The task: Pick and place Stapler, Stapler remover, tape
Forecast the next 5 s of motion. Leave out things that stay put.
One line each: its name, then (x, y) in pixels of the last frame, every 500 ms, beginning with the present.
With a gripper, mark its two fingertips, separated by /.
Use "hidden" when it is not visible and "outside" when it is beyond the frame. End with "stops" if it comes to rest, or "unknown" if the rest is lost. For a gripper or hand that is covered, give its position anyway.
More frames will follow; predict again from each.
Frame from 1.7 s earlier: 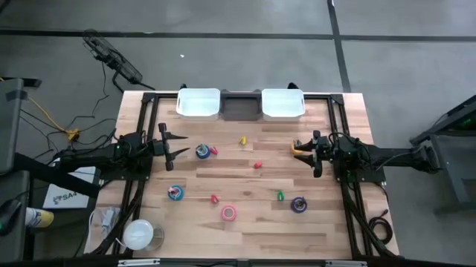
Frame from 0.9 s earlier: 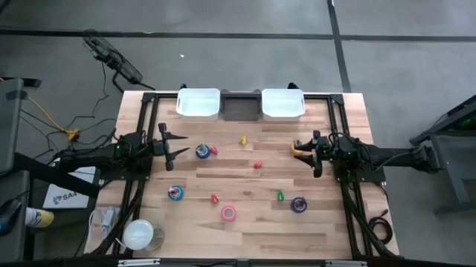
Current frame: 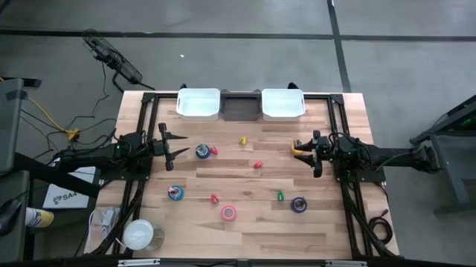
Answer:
robot's right gripper: (293, 155)/(294, 149) (293, 155)/(294, 149) (295, 142)/(296, 137) (301, 128)/(304, 125) (303, 125)/(306, 123) (300, 118)/(305, 116) (297, 133)/(302, 132) (297, 139)/(301, 137) (295, 141)/(303, 138) (300, 138)/(308, 135) (293, 135)/(301, 131)

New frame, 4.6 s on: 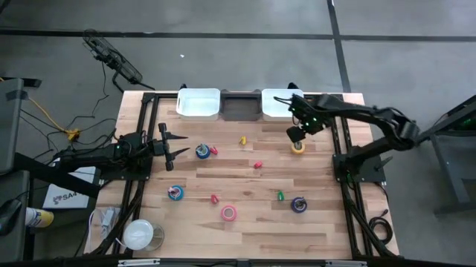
robot's right gripper: (300, 138)/(308, 134) (294, 137)/(303, 133) (297, 141)/(305, 137) (295, 143)/(303, 139) (295, 143)/(303, 139) (297, 147)/(306, 143) (295, 146)/(303, 141) (295, 146)/(302, 142) (298, 146)/(301, 144) (297, 138)/(301, 136) (281, 113)/(284, 111)

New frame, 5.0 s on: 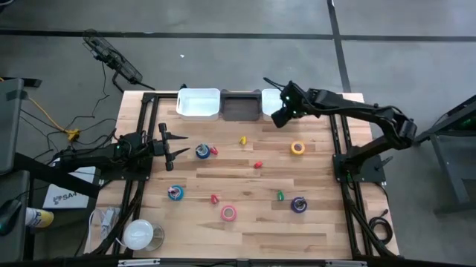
robot's right gripper: (281, 113)/(284, 111) (274, 106)/(275, 103) (274, 108)/(275, 104) (277, 108)/(278, 105) (279, 107)/(283, 103) (282, 104)/(288, 100) (297, 126)/(303, 122) (295, 157)/(304, 151) (297, 183)/(310, 176) (295, 197)/(309, 192) (293, 201)/(311, 196)

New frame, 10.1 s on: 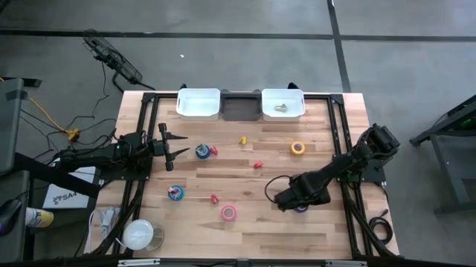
robot's right gripper: (294, 204)/(309, 202) (295, 204)/(309, 202) (298, 204)/(307, 202) (300, 204)/(306, 203) (302, 204)/(305, 203) (300, 194)/(304, 194) (292, 157)/(295, 156) (284, 121)/(287, 119) (286, 106)/(288, 104) (291, 107)/(293, 105) (289, 105)/(292, 104)

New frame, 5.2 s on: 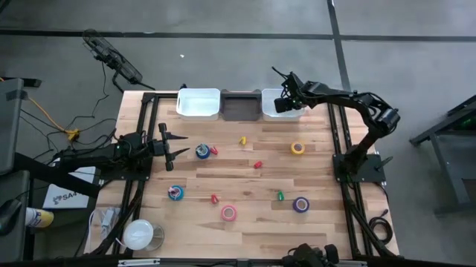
yellow tape roll: (297, 148) (297, 148) (297, 148) (297, 148) (297, 148) (297, 148) (297, 148) (297, 149) (295, 149) (290, 146) (280, 141)
robot's right gripper: (288, 105)/(292, 105) (286, 106)/(294, 105) (285, 103)/(296, 101) (294, 117)/(304, 114) (290, 134)/(301, 130) (292, 146)/(302, 141) (289, 150)/(299, 145) (290, 152)/(300, 147) (288, 154)/(294, 150) (283, 148)/(285, 147) (273, 141)/(274, 140)

